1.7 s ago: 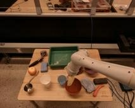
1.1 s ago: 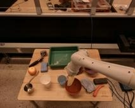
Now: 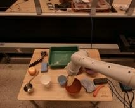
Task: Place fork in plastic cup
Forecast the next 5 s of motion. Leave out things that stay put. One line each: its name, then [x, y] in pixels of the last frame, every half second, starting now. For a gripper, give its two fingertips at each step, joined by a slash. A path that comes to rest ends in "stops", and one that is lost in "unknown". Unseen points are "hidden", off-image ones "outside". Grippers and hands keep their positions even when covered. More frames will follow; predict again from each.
robot's right gripper: [67, 83]/[64, 69] [67, 83]/[64, 69] [61, 76]/[56, 64] [57, 74]/[51, 61] [55, 72]/[47, 61] [53, 70]/[43, 60] [53, 70]/[43, 60] [52, 69]/[41, 61] [46, 68]/[39, 64] [43, 70]/[36, 67] [41, 72]/[34, 69]

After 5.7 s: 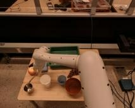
metal fork: [34, 76] [34, 76] [34, 76] [34, 76] [34, 77] [39, 73] [46, 69] [55, 68] [65, 68] [70, 66] [70, 67]
orange round fruit: [32, 71] [32, 71] [30, 70] stops
robot's right gripper: [39, 73]/[33, 70] [39, 74]/[33, 71] [41, 75]/[32, 71] [38, 74]/[33, 72] [38, 74]/[35, 73] [41, 69]/[39, 68] [50, 65]/[48, 63] [60, 63]/[58, 61] [71, 64]/[69, 62] [74, 62]/[72, 60] [74, 64]/[72, 62]

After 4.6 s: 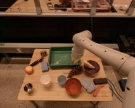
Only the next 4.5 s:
metal fork: [70, 65] [69, 68] [68, 69] [65, 72] [64, 74] [63, 77] stops
robot's right gripper: [74, 62]/[72, 60] [74, 64]/[72, 62] [73, 66]/[70, 64] [69, 70]/[67, 68] [67, 72]/[64, 70] [67, 75]/[64, 73] [66, 75]/[64, 74] [68, 77]/[61, 72] [70, 79]/[58, 70] [69, 79]/[57, 70]

